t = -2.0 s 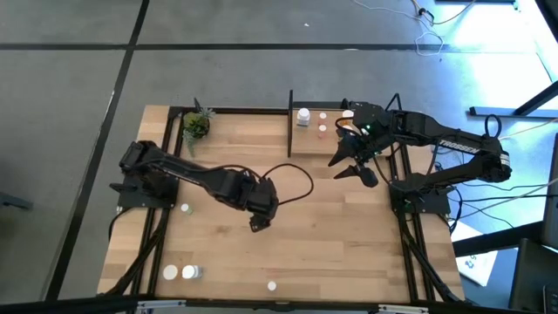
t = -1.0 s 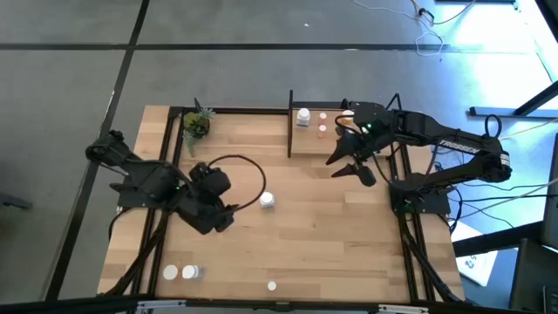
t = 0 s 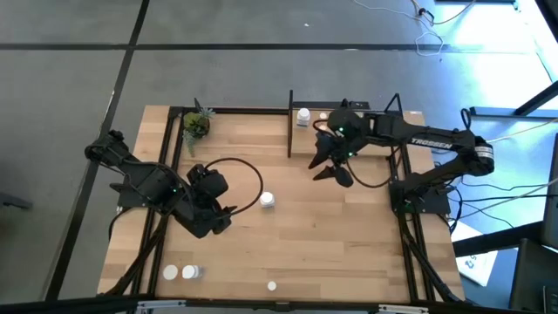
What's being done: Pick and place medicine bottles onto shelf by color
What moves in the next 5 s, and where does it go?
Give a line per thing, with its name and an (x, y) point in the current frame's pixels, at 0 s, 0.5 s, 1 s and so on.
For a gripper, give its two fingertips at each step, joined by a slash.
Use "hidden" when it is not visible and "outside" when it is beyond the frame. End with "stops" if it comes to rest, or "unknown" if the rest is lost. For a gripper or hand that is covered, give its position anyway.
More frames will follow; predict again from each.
robot's right gripper: (313, 180)/(309, 170) (308, 189)/(303, 178) (305, 189)/(299, 177) (298, 183)/(293, 168) (284, 188)/(281, 173) (269, 200)/(267, 185) (270, 201)/(267, 187) (265, 203)/(262, 189) (267, 207)/(264, 194) stops

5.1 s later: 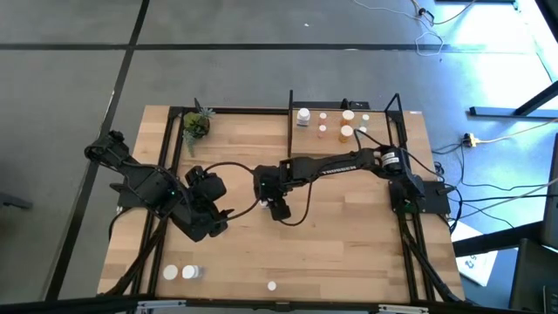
white medicine bottle: (267, 200) (273, 196) (283, 170) (294, 142) (302, 125) (302, 128) stops
robot's left gripper: (223, 187)/(233, 209) (223, 187)/(233, 209) (223, 186)/(234, 208) (225, 181)/(235, 204) (224, 155)/(238, 176) (223, 142)/(239, 159) stops
robot's right gripper: (267, 206)/(265, 196) (274, 200)/(272, 189) (282, 178)/(281, 167) (302, 138)/(303, 127) (303, 125)/(305, 116) (300, 130)/(301, 121) (299, 134)/(300, 125) stops

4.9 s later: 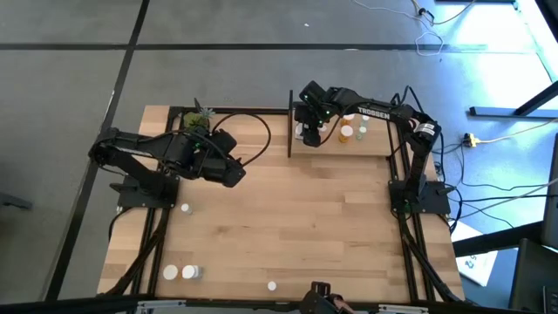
robot's left gripper: (223, 141)/(240, 158) (223, 141)/(240, 158) (223, 142)/(240, 159) (222, 145)/(238, 162) (216, 155)/(232, 172) (213, 179)/(224, 200) (195, 216)/(203, 239) (189, 240)/(188, 267) (186, 249)/(188, 276) (183, 237)/(189, 262) (183, 237)/(189, 261)
robot's right gripper: (301, 135)/(302, 126) (301, 136)/(302, 125) (302, 134)/(303, 122) (304, 119)/(306, 106) (311, 122)/(311, 107) (316, 144)/(313, 128) (315, 172)/(309, 155) (316, 174)/(308, 156) (318, 182)/(309, 165) (315, 178)/(309, 161) (312, 198)/(304, 181)

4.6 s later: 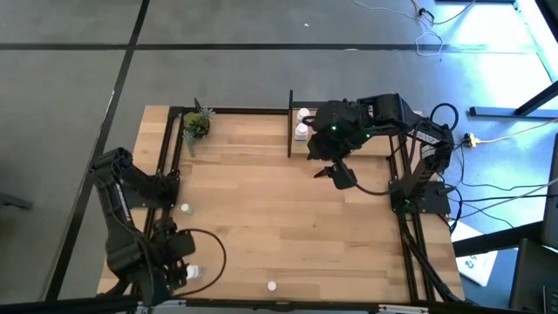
robot's left gripper: (183, 237)/(189, 262) (182, 236)/(188, 261) (183, 236)/(189, 261) (187, 234)/(195, 257) stops
robot's right gripper: (315, 178)/(309, 161) (309, 205)/(301, 189) (291, 239)/(282, 223) (283, 242)/(275, 227) (285, 268)/(274, 254) (277, 273)/(266, 259) (282, 282)/(269, 270) (280, 292)/(267, 281) stops

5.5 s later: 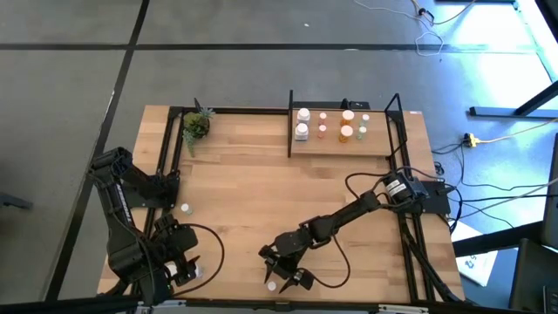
small pink bottle with white cap: (272, 285) (272, 285) (272, 285) (272, 285) (271, 284) (271, 284) (265, 278) (263, 263) (272, 238) (288, 208) (303, 179)
robot's left gripper: (189, 232)/(199, 255) (189, 232)/(199, 255) (189, 232)/(199, 255) (189, 232)/(199, 255) (189, 232)/(199, 255) (189, 232)/(199, 255) (189, 232)/(199, 255) (189, 232)/(199, 255) (192, 231)/(201, 254) (209, 219)/(218, 244) (222, 205)/(233, 228)
robot's right gripper: (278, 293)/(265, 283) (274, 290)/(262, 279) (276, 291)/(263, 281) (276, 291)/(264, 281) (275, 290)/(264, 281) (273, 289)/(267, 283) (268, 284)/(262, 278) (263, 266)/(257, 259) (264, 248)/(260, 240) (282, 208)/(282, 200) (301, 177)/(304, 168)

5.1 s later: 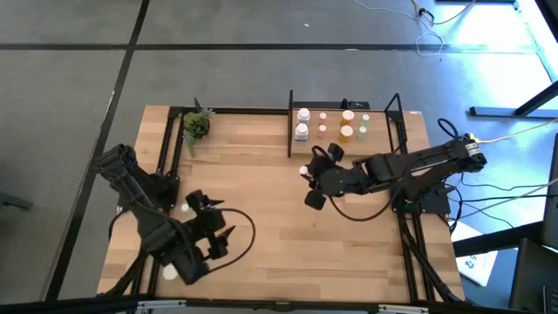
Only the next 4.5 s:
small pink bottle with white cap: (306, 173) (303, 187) (308, 192) (313, 194) (318, 197) (319, 197) (321, 198) (318, 204) (314, 212) (312, 217)
robot's left gripper: (224, 202)/(234, 225) (225, 199)/(236, 222) (229, 196)/(241, 218) (232, 189)/(245, 210) (234, 188)/(247, 209) (234, 188)/(247, 209) (234, 188)/(247, 209) (233, 191)/(246, 211) stops
robot's right gripper: (302, 175)/(306, 167) (297, 189)/(301, 181) (302, 194)/(305, 187) (310, 196)/(313, 190) (314, 199)/(317, 193) (314, 199)/(317, 193) (314, 201)/(318, 192) (309, 206)/(312, 195) (308, 210)/(309, 199) (319, 216)/(317, 204)

